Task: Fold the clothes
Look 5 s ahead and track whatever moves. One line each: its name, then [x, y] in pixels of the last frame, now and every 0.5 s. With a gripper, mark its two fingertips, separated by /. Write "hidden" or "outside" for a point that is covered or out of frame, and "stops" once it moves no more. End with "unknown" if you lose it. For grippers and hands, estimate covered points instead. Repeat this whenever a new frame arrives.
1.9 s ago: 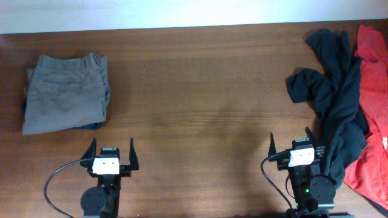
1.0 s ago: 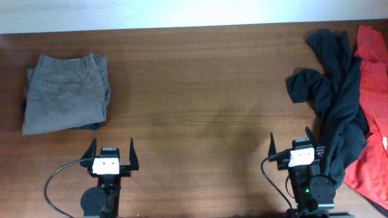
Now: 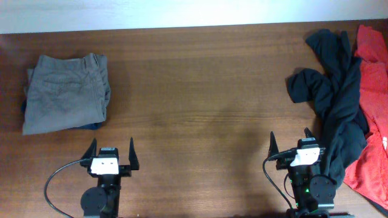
dark T-shirt with white lettering: [337, 106] [337, 106] [337, 106] [337, 106] [337, 106] [336, 100] [307, 90] [277, 91] [253, 90] [235, 93] [227, 98]
robot's left gripper: [95, 140]/[129, 139] [91, 139]/[125, 136] [99, 124]/[132, 122] [108, 119]/[139, 119] [108, 119]/[139, 119] [107, 116]/[139, 116] stops
robot's right gripper: [273, 132]/[306, 129] [282, 132]/[315, 134] [287, 117]/[319, 124] [317, 133]/[345, 153] [324, 146]/[343, 161] [325, 145]/[325, 145] [320, 74]/[320, 74] [264, 78]/[264, 78] [241, 76]/[242, 76] [248, 75]/[253, 75] [256, 116]/[263, 115]

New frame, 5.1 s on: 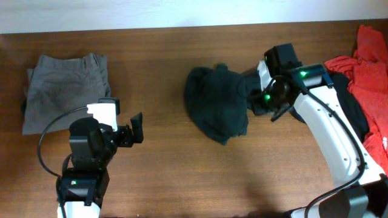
dark T-shirt with white lettering: [226, 99] [226, 99] [226, 99] [226, 102] [226, 104] [223, 108] [214, 113] [214, 113] [214, 113] [217, 111] [203, 91]
robot's left gripper: [107, 114]/[138, 114] [107, 114]/[138, 114] [107, 116]/[139, 116] [108, 117]/[139, 117] [108, 116]/[139, 116] [110, 106]/[141, 107] [120, 107]/[148, 109] [137, 116]/[163, 120] [170, 138]/[192, 141] [188, 118]/[188, 118] [159, 79]/[159, 79]
robot's right gripper: [251, 104]/[262, 103] [216, 72]/[232, 67] [194, 95]/[213, 86] [209, 95]/[209, 95] [212, 84]/[212, 84] [211, 92]/[211, 92] [178, 51]/[181, 49] [223, 74]/[238, 70] [245, 66]/[261, 65] [245, 69]/[262, 68] [249, 80]/[268, 78]

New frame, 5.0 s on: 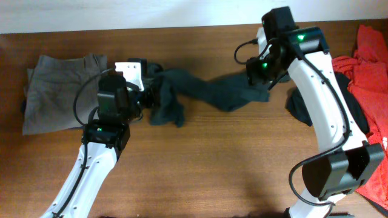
dark T-shirt with white lettering: [203, 91] [197, 96] [197, 96] [197, 96] [198, 84] [199, 72] [202, 63] [206, 80] [208, 120] stops
robot's left gripper: [159, 79]/[159, 79] [154, 86]/[154, 86] [154, 86]/[154, 86] [150, 85]/[150, 85] [131, 53]/[131, 53] [130, 50]/[130, 50] [130, 32]/[130, 32] [148, 95]/[148, 95] [128, 133]/[146, 131] [124, 132]/[149, 130] [124, 127]/[149, 125]
robot's right gripper: [249, 80]/[268, 78] [227, 104]/[241, 98] [211, 114]/[221, 105] [225, 112]/[225, 112] [264, 27]/[265, 27] [267, 36]/[267, 36] [275, 19]/[275, 19] [278, 76]/[279, 76] [288, 111]/[293, 110] [278, 115]/[287, 114] [270, 140]/[282, 141]

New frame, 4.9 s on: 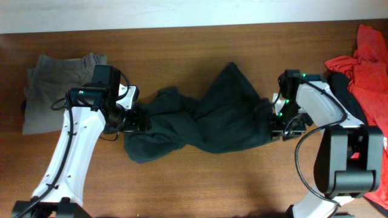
dark T-shirt with white lettering: [208, 120] [206, 120] [193, 117] [203, 115] [227, 108] [236, 108] [236, 108] [234, 105] [225, 94] stops
robot's left gripper: [124, 127]/[149, 125] [124, 127]/[149, 125] [130, 116]/[151, 115] [176, 104]/[194, 110] [179, 117]/[198, 126] [166, 121]/[186, 128] [172, 129]/[189, 135] [181, 129]/[181, 129] [143, 51]/[165, 52] [152, 102]/[172, 102] [166, 103]/[184, 105]
robot's right gripper: [272, 140]/[283, 140] [270, 138]/[271, 138] [270, 98]/[270, 98] [286, 49]/[287, 49] [321, 33]/[321, 33] [341, 54]/[342, 54] [340, 56]/[340, 56] stops

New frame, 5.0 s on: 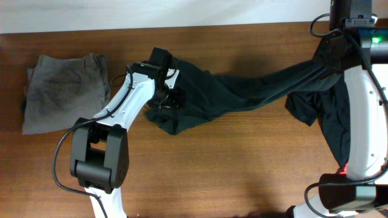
dark T-shirt with white lettering: [227, 94] [227, 94] [227, 90] [228, 78] [229, 78] [229, 79] [225, 76] [208, 62] [205, 70] [203, 74] [200, 73]
robot's left gripper: [166, 103]/[184, 105] [183, 105]/[191, 106] [184, 86]/[184, 86] [150, 60]/[172, 60] [155, 66]/[172, 67] [163, 74]/[168, 74] [164, 69]/[164, 69] [83, 29]/[83, 29] [85, 40]/[85, 40] [95, 45]/[95, 45] [122, 44]/[122, 44]
robot's right gripper: [338, 59]/[338, 59] [338, 59]/[338, 59] [338, 59]/[338, 59] [337, 59]/[337, 59] [337, 60]/[337, 60] [337, 60]/[337, 60] [335, 61]/[335, 61] [345, 63]/[346, 63] [340, 65]/[340, 65] [333, 51]/[333, 51] [308, 55]/[319, 58]

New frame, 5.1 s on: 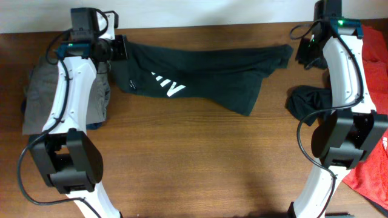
dark T-shirt with white lettering: [199, 74] [202, 76] [202, 76] [201, 76] [200, 77] [198, 71] [196, 60] [199, 63] [213, 59] [228, 81] [236, 94]
robot's left gripper: [126, 48]/[126, 48] [131, 64]/[131, 64] [130, 66]/[130, 66] [130, 66]/[130, 66] [130, 66]/[130, 66] [88, 36]/[88, 36] [61, 29]/[61, 29] [72, 32]/[72, 32] [81, 26]/[81, 26] [127, 63]/[127, 63] [154, 73]/[154, 73]
robot's right gripper: [305, 62]/[314, 64] [263, 96]/[272, 96] [248, 112]/[258, 111] [241, 112]/[248, 111] [253, 112]/[253, 112] [332, 30]/[332, 31] [343, 24]/[343, 24] [351, 24]/[351, 24] [386, 24]/[386, 25] [367, 51]/[367, 51] [345, 66]/[346, 66]

